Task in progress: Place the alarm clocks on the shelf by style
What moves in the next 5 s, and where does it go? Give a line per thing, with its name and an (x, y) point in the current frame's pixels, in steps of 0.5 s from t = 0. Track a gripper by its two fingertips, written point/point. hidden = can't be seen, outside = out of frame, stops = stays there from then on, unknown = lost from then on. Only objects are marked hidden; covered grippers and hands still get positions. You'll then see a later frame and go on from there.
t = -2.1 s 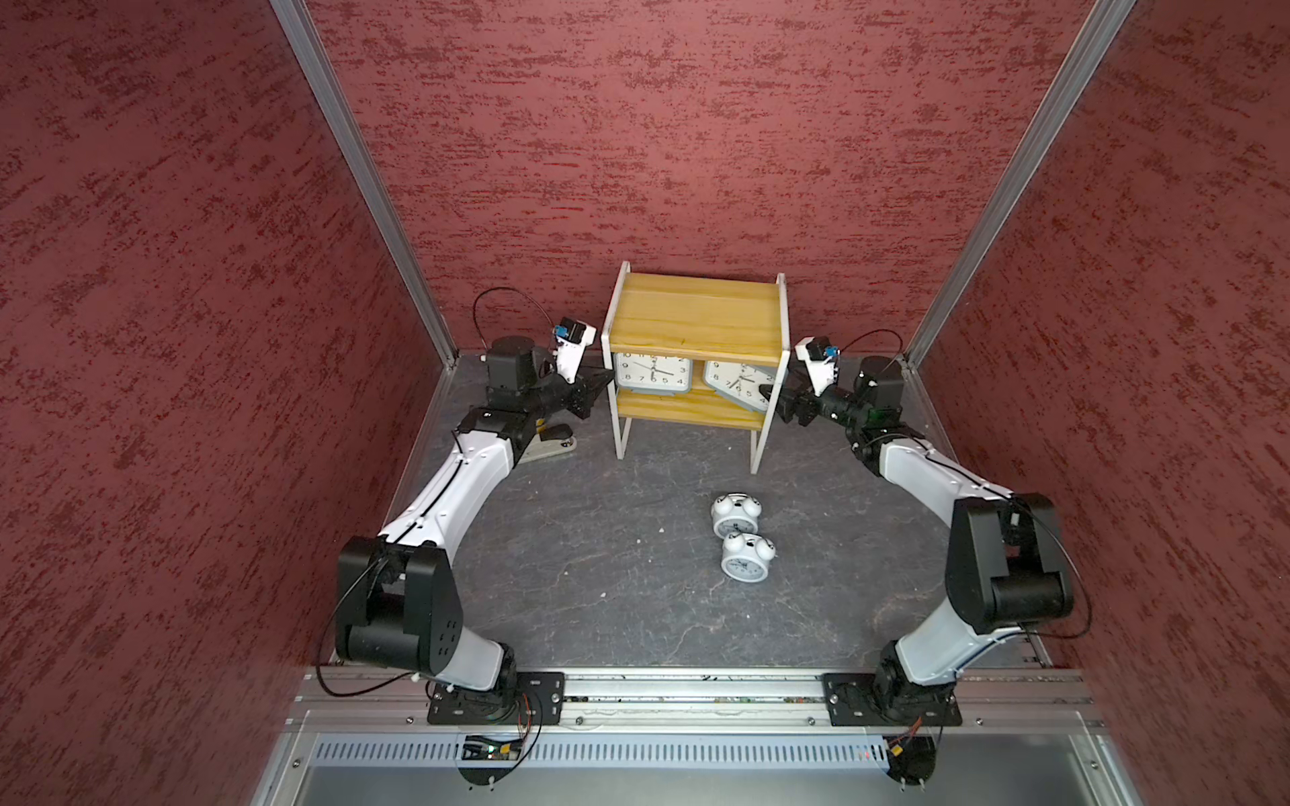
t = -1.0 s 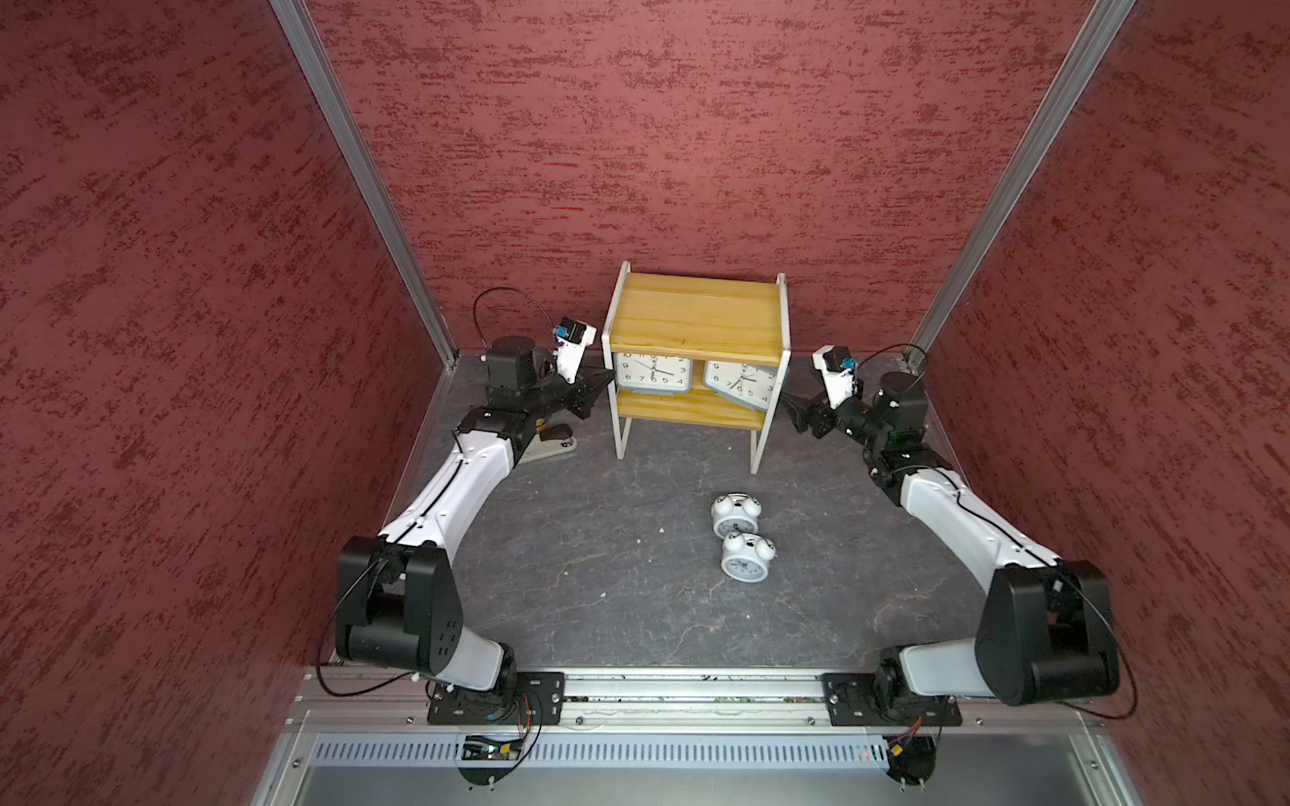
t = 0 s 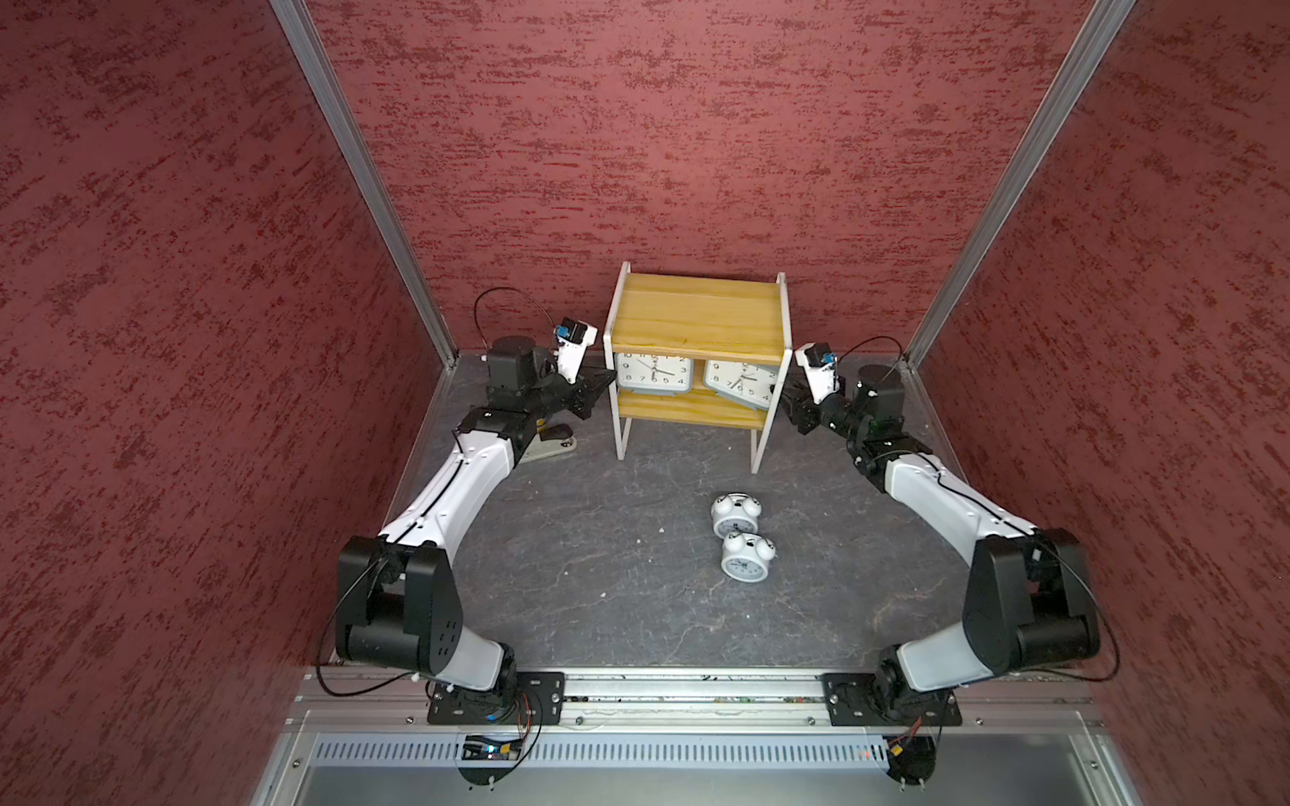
robot's left gripper: (612, 372)/(616, 374) (612, 372)/(616, 374) (614, 372)/(617, 375) (616, 374)/(619, 376) (617, 373)/(620, 376) (617, 374)/(624, 379) (603, 367)/(628, 383) (591, 403)/(617, 420) (594, 422)/(618, 438) stops
robot's right gripper: (772, 388)/(788, 377) (772, 379)/(781, 373) (769, 377)/(779, 371) (768, 376)/(778, 368) (766, 375)/(779, 366) (774, 385)/(803, 367) (790, 406)/(826, 387) (781, 462)/(810, 442) (740, 508)/(757, 490) (740, 504)/(749, 495) (739, 507)/(746, 498)

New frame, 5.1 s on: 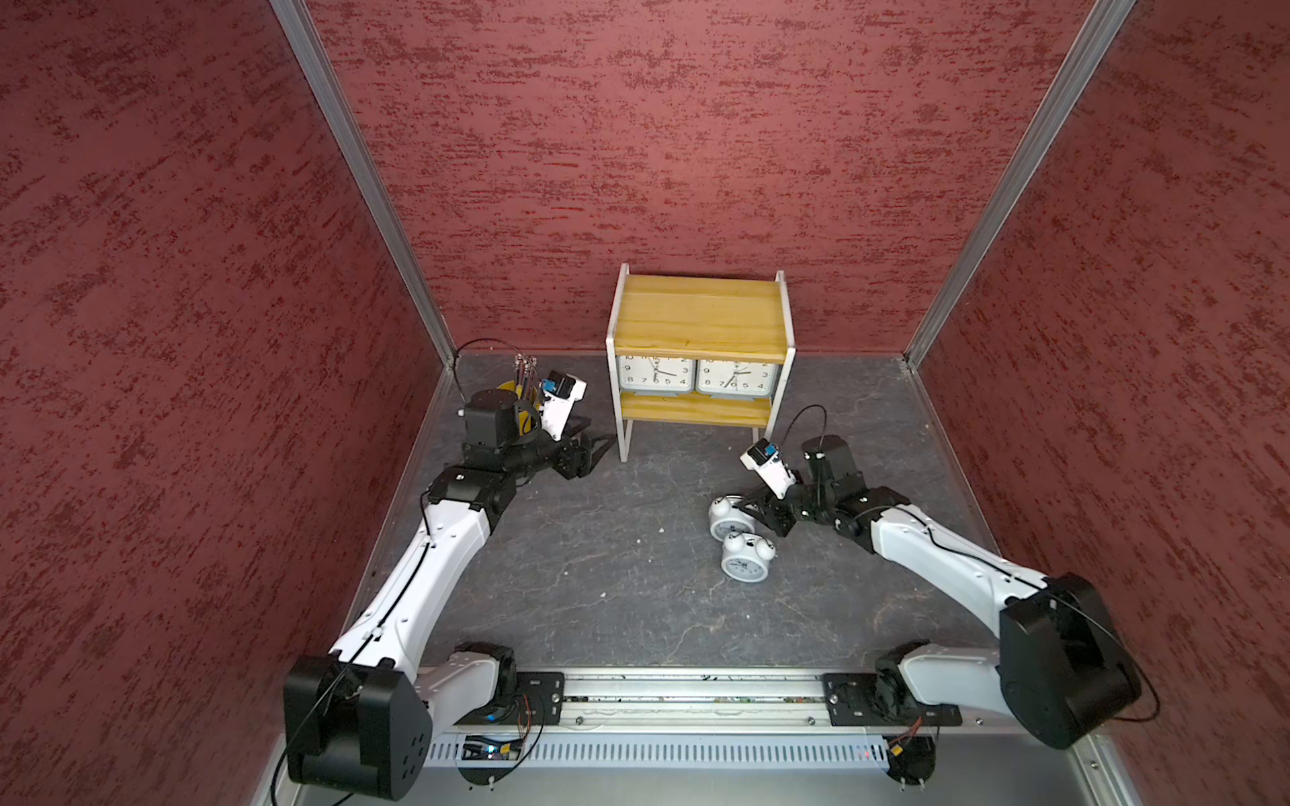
white twin-bell alarm clock: (732, 518) (730, 508) (716, 506) (699, 506) (699, 508) (699, 506) (693, 482) (697, 482) (697, 482) (703, 471) (729, 399)
robot's left gripper: (590, 421)/(615, 437) (612, 426)/(633, 446) (698, 454)/(703, 473) (703, 470)/(704, 485) (704, 475)/(705, 485) (704, 482)/(704, 483) (690, 453)/(690, 453) (693, 453)/(693, 453) (693, 453)/(693, 453) (688, 428)/(694, 457) (610, 381)/(632, 405)
robot's right gripper: (738, 507)/(745, 499) (741, 503)/(741, 503) (719, 488)/(720, 487) (714, 489)/(714, 488) (712, 491)/(713, 490) (712, 489)/(716, 475) (718, 497)/(733, 457) (714, 503)/(720, 468) (713, 502)/(717, 472) (716, 488)/(720, 469) (744, 416)/(755, 396)

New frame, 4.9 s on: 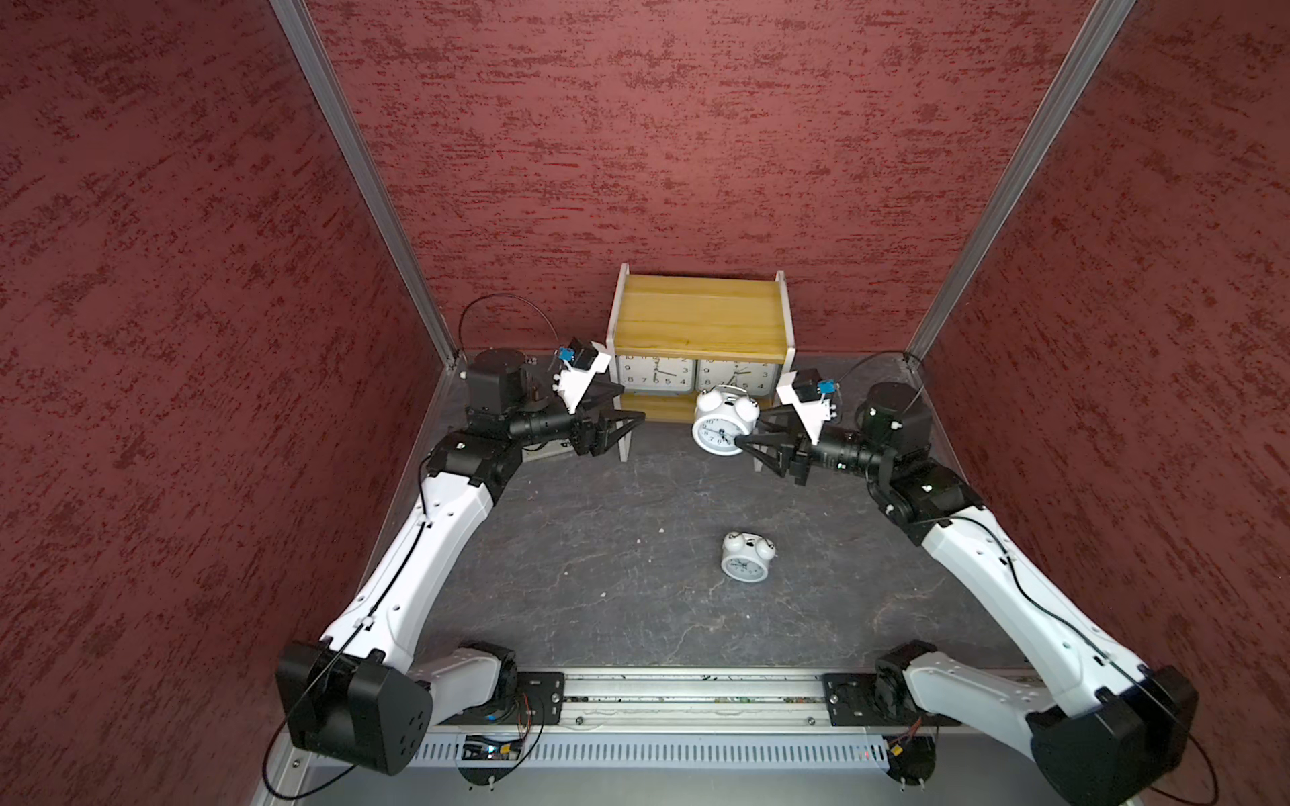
white twin-bell alarm clock: (724, 421) (740, 334) (739, 300) (737, 301) (736, 302) (744, 300) stops
robot's left gripper: (623, 389)/(643, 416) (600, 375)/(622, 389) (615, 373)/(628, 381) (621, 378)/(627, 382) (625, 381)/(630, 384) (625, 381)/(630, 385) (625, 381)/(630, 385) (625, 381)/(630, 385) (625, 381)/(630, 385) (624, 380)/(639, 392) (600, 364)/(634, 398)
robot's right gripper: (737, 438)/(746, 418) (756, 337)/(771, 319) (747, 314)/(763, 301) (742, 311)/(759, 300) (746, 317)/(763, 306) (753, 316)/(773, 304) (752, 322)/(787, 302) (761, 316)/(801, 297) (770, 312)/(814, 295) (773, 312)/(818, 296) (795, 336)/(846, 317)

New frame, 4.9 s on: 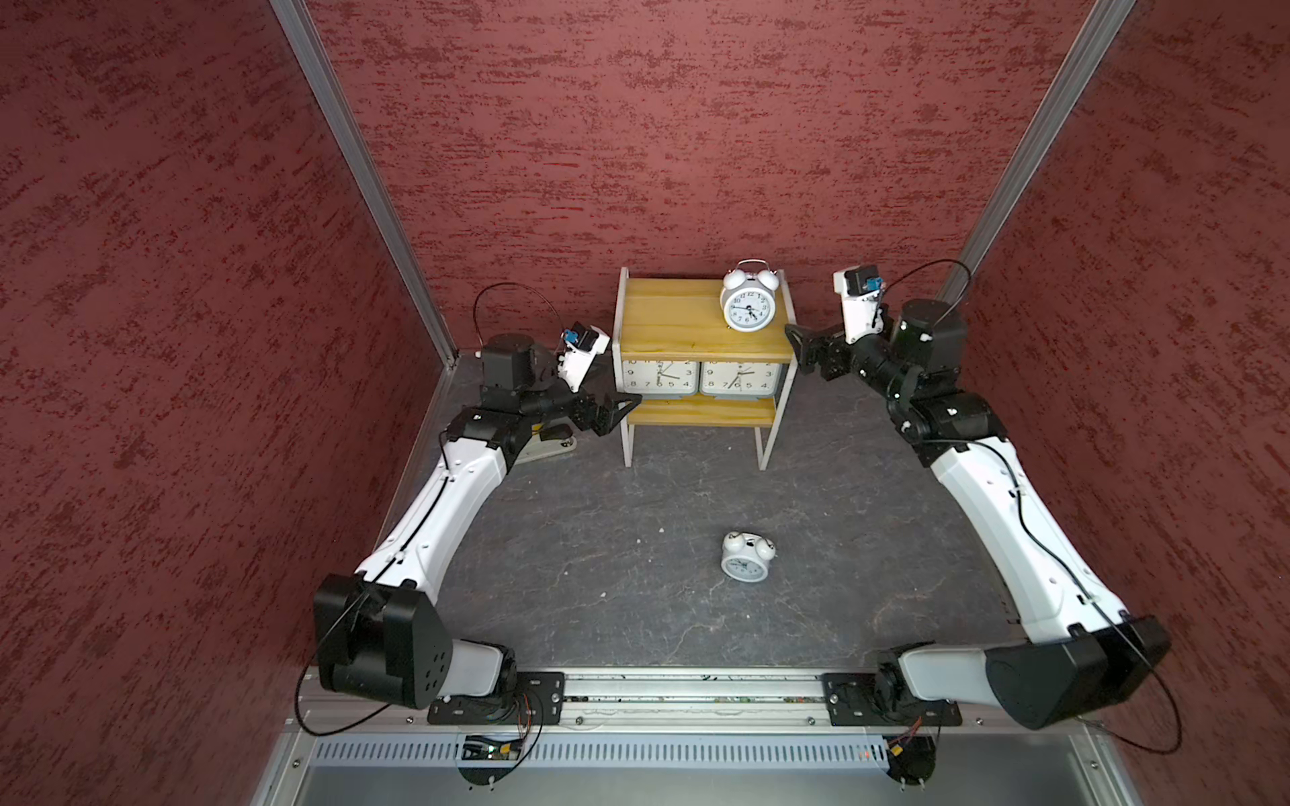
white twin-bell alarm clock: (748, 556) (748, 556) (748, 556) (748, 556) (748, 556) (746, 555) (719, 514) (706, 494) (709, 502) (709, 504) (708, 483)
robot's left gripper: (607, 367)/(639, 398) (637, 416)/(663, 455) (719, 501)/(726, 533) (743, 514)/(746, 534) (745, 523)/(747, 543) (747, 536)/(748, 536) (713, 484)/(713, 485) (701, 470)/(701, 470) (706, 476)/(706, 477) (708, 475)/(708, 476) (676, 449)/(689, 482)
robot's right gripper: (790, 327)/(841, 309) (794, 402)/(842, 387) (798, 436)/(844, 423) (796, 437)/(842, 424) (795, 437)/(841, 425) (793, 438)/(840, 426) (769, 448)/(803, 424) (734, 457)/(747, 425) (719, 470)/(724, 447) (716, 472)/(717, 470) (719, 461)/(720, 460)

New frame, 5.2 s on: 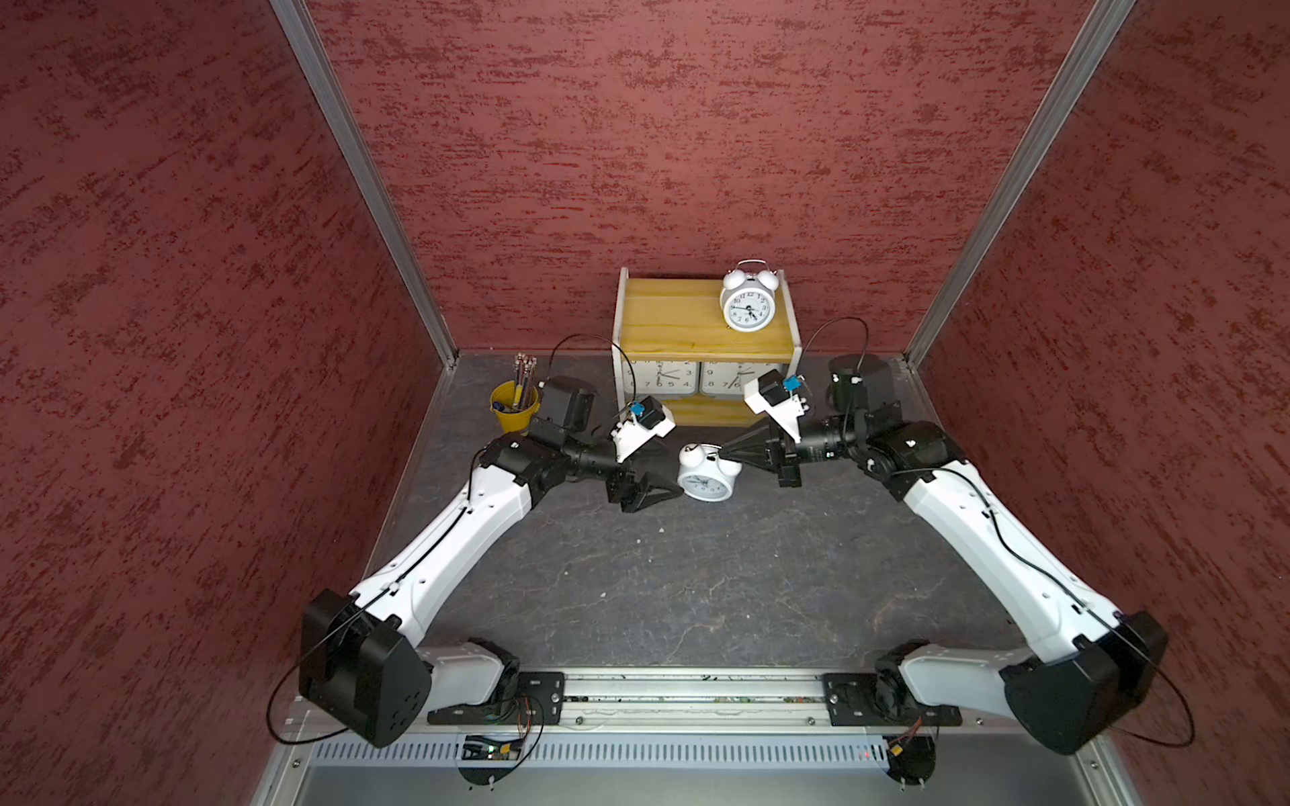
white twin-bell alarm clock: (707, 474) (709, 486) (709, 489) (706, 479) (699, 451) (696, 385) (679, 331) (671, 310) stops
robot's left gripper: (670, 452)/(681, 491) (683, 458)/(685, 504) (690, 466)/(690, 509) (690, 475)/(690, 499) (676, 443)/(683, 465) (671, 381)/(683, 401) (653, 331)/(666, 348) (648, 310)/(661, 325) (645, 300)/(658, 314) (648, 304)/(660, 317) (638, 293)/(665, 322)
robot's right gripper: (721, 452)/(721, 450) (721, 463)/(721, 462) (721, 465)/(721, 464) (720, 464)/(719, 452) (752, 427)/(776, 396) (780, 404)/(816, 390) (773, 396)/(806, 386) (775, 389)/(797, 383) (780, 382)/(786, 380) stops

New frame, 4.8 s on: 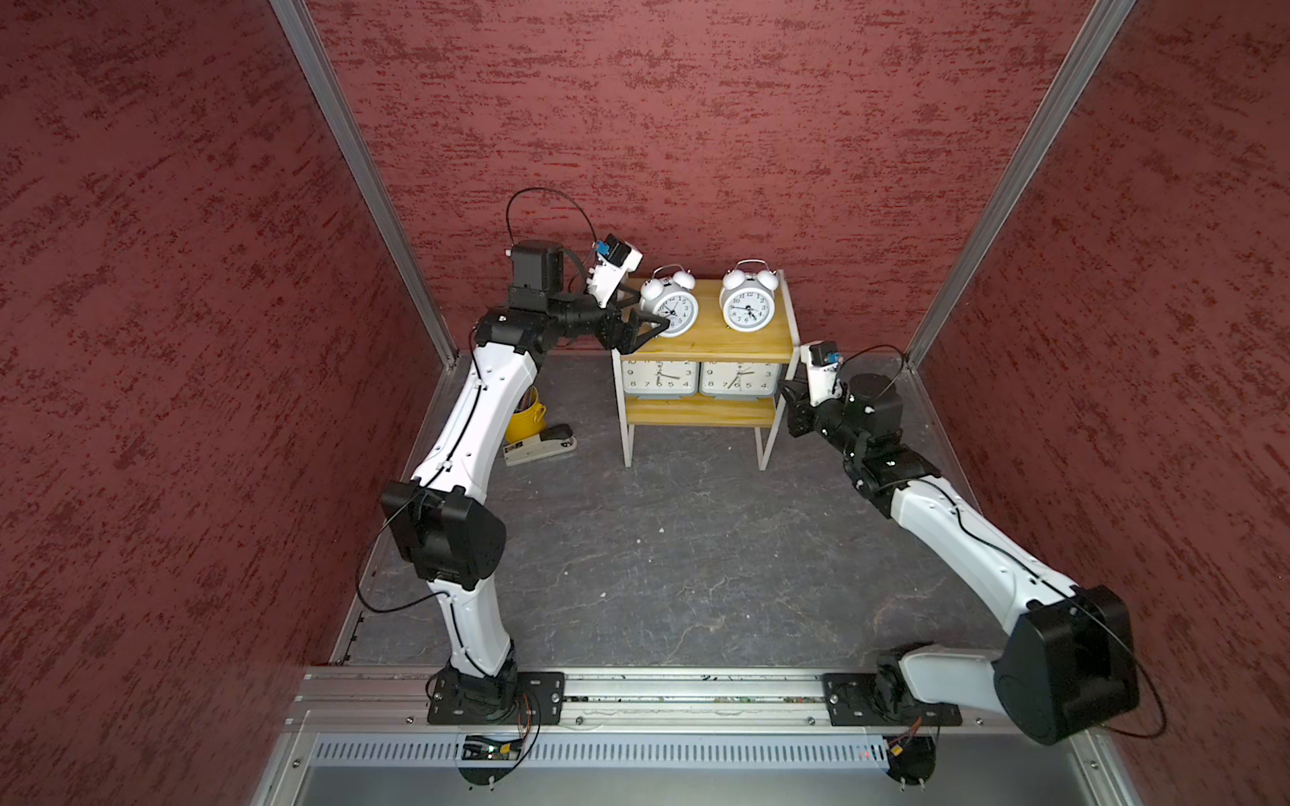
robot's left gripper: (642, 296)/(666, 323) (634, 290)/(662, 320) (633, 294)/(656, 318) (635, 294)/(657, 317) (628, 290)/(660, 324) (590, 307)/(634, 346) (541, 381)/(594, 397) (504, 441)/(555, 442) (500, 453)/(547, 453) (513, 456)/(557, 459) (512, 445)/(557, 447)
robot's right gripper: (779, 383)/(785, 381) (779, 383)/(784, 381) (779, 383)/(784, 381) (779, 383)/(784, 381) (771, 386)/(786, 381) (770, 398)/(806, 386) (811, 423)/(858, 423) (832, 442)/(882, 447) (833, 451)/(880, 457) (825, 455)/(871, 459) (821, 447)/(868, 449)

